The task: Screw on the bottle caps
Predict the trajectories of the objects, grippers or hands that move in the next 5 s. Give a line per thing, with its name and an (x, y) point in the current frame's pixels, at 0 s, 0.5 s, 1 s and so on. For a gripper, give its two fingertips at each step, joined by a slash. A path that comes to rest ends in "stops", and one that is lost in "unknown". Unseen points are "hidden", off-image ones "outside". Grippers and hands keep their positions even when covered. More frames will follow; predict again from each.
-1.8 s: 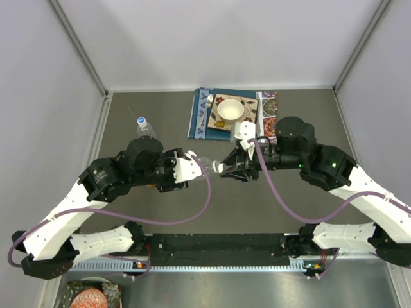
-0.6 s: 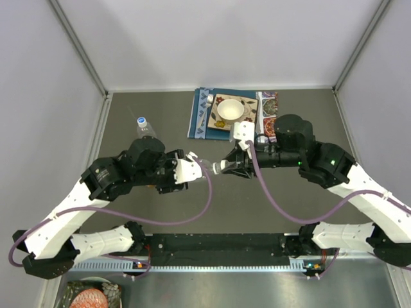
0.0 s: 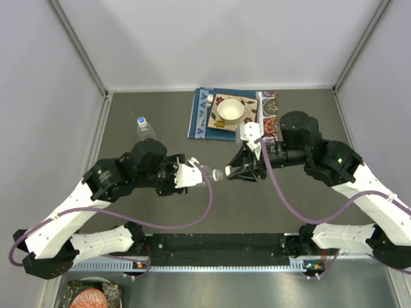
clear plastic bottle: (195, 176) (193, 173) (191, 173) (190, 174) (189, 170) (186, 166) (188, 169) (189, 172) (189, 171) (186, 169) (183, 166)
white bottle cap: (229, 171) (226, 170) (223, 170) (221, 171) (221, 167) (219, 163) (220, 167) (222, 171) (221, 170) (216, 166) (211, 163)
robot's left gripper: (180, 169)/(181, 187) (180, 168)/(182, 185) (180, 165)/(182, 182) (177, 168)/(179, 185) (176, 166)/(178, 183) (174, 163)/(177, 180) (178, 164)/(179, 182) (179, 164)/(180, 181) (178, 162)/(179, 179) (171, 160)/(174, 177) (169, 157)/(172, 175)
robot's right gripper: (227, 175)/(227, 167) (226, 176)/(225, 168) (223, 172)/(223, 164) (220, 176)/(220, 168) (219, 173)/(220, 165) (216, 167)/(218, 159) (219, 173)/(219, 165) (220, 176)/(220, 168) (220, 175)/(220, 167) (213, 171)/(213, 164) (209, 170)/(209, 163)

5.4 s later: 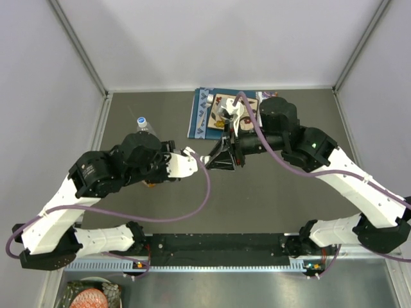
clear plastic bottle: (181, 164) (183, 161) (182, 160) (183, 158) (190, 154) (194, 151) (196, 151) (202, 161) (208, 171) (211, 175) (212, 175)
white bottle cap: (207, 160) (207, 155) (204, 154) hidden hidden hidden (220, 137) (215, 143) (210, 149) stops
robot's left gripper: (164, 151)/(168, 168) (164, 147)/(168, 164) (160, 147)/(165, 164) (161, 150)/(167, 166) (173, 149)/(180, 164) (186, 143)/(195, 158) (187, 148)/(196, 163) (200, 145)/(207, 162) (225, 171)/(223, 189) (227, 174)/(223, 193) (228, 175)/(225, 193)
robot's right gripper: (205, 166)/(206, 160) (204, 161)/(207, 156) (200, 158)/(204, 156) (199, 153)/(203, 151) (199, 148)/(207, 145) (201, 131)/(217, 124) (218, 94)/(239, 84) (244, 131)/(255, 102) (232, 150)/(218, 110) (233, 157)/(209, 122) (218, 155)/(196, 129)

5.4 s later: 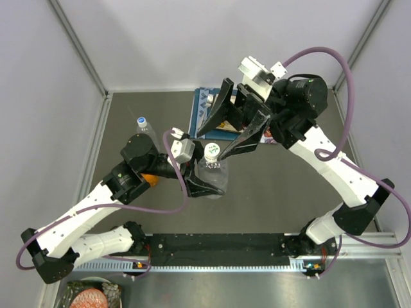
clear plastic bottle: (213, 175) (212, 173) (212, 171) (211, 169) (208, 165) (204, 156) (199, 148) (195, 143) (192, 141) (190, 137) (186, 140)
white bottle cap: (212, 151) (211, 149) (210, 148) (209, 146) (207, 144) (203, 134) (200, 124) (198, 119) (196, 117) (203, 133) (221, 189)
robot's left gripper: (228, 174)/(225, 192) (228, 172)/(225, 190) (227, 169)/(225, 187) (224, 167)/(223, 185) (219, 159)/(221, 177) (215, 155)/(219, 171) (202, 144)/(211, 157) (195, 141)/(206, 152) (193, 142)/(204, 152) (191, 138)/(202, 147) (190, 134)/(202, 143)
robot's right gripper: (217, 157)/(198, 136) (215, 157)/(199, 141) (210, 154)/(202, 145) (207, 153)/(200, 146) (206, 151)/(200, 143) (200, 143)/(196, 135) (197, 128)/(198, 122) (193, 123)/(198, 118) (191, 120)/(197, 115) (190, 125)/(201, 116) (215, 124)/(224, 114)

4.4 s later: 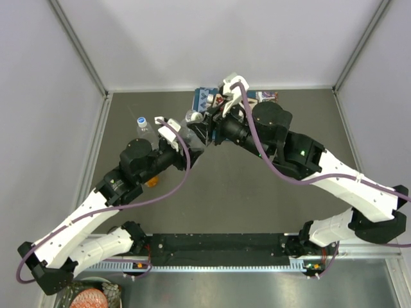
clear plastic bottle: (191, 139) (186, 139) (186, 149) (193, 166) (202, 179) (213, 190) (214, 190) (212, 183) stops
white bottle cap: (196, 117) (221, 186) (220, 208) (213, 214) (212, 216) (212, 216) (212, 217) hidden (212, 217) (212, 218) hidden
robot's left gripper: (191, 140)/(202, 149) (190, 135)/(202, 144) (187, 151)/(197, 162) (191, 168)/(198, 180) (195, 193)/(198, 206) (200, 185)/(204, 203) (208, 185)/(212, 205) (212, 213)/(212, 220) (215, 211)/(215, 217) (212, 214)/(212, 217) (218, 214)/(218, 214)
robot's right gripper: (189, 123)/(199, 114) (210, 123)/(221, 112) (232, 190)/(238, 186) (230, 198)/(235, 194) (255, 169)/(263, 167) (257, 167)/(267, 164) (257, 167)/(267, 164) (258, 167)/(267, 165) (258, 167)/(267, 165) (258, 167)/(267, 165) (259, 165)/(269, 163)

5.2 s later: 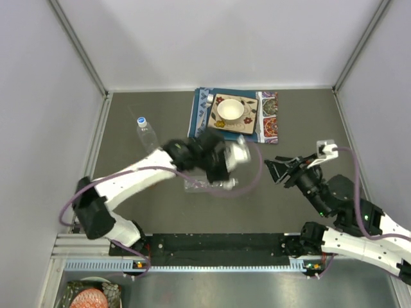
white bottle cap: hidden (206, 130) (212, 124) (210, 118) (212, 123) (212, 122) (210, 123) (225, 124) (241, 124) hidden hidden
robot's left gripper: (228, 182)/(228, 182) (207, 124)/(207, 124) (210, 119)/(210, 119) (208, 114)/(208, 114) (211, 119)/(211, 119) (209, 117)/(209, 117) (207, 118)/(208, 118) (194, 107)/(209, 127) (203, 149)/(209, 175) (200, 179)/(199, 200) (201, 177)/(201, 197)
robot's right gripper: (266, 158)/(276, 156) (245, 140)/(251, 136) (223, 120)/(216, 120) (221, 108)/(211, 111) (212, 108)/(206, 111) (210, 108)/(205, 110) (207, 110)/(204, 112) (218, 111)/(214, 112) (266, 112)/(264, 112) (275, 116)/(275, 116) (270, 117)/(271, 117)

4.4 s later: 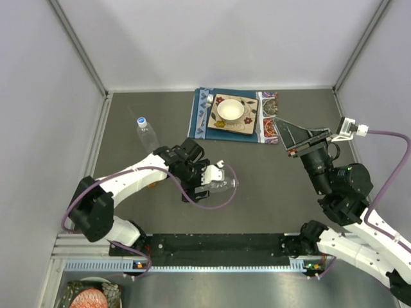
clear plastic bottle: (211, 185) (209, 179) (207, 173) (205, 166) (202, 160) (201, 157) (201, 155) (200, 153) (198, 153) (197, 150) (196, 147)
robot's left gripper: (198, 182)/(197, 203) (202, 175)/(202, 196) (203, 184)/(203, 195) (205, 160)/(207, 174) (201, 176)/(201, 191) (205, 153)/(206, 166) (204, 161)/(205, 175) (204, 157)/(205, 172) stops
robot's right gripper: (274, 116)/(274, 116) (272, 116)/(272, 117) (264, 122)/(266, 123) (256, 99)/(260, 96) (223, 115)/(224, 108) (208, 110)/(208, 103) (203, 97)/(204, 91) (194, 109)/(194, 103) (192, 116)/(192, 109) stops

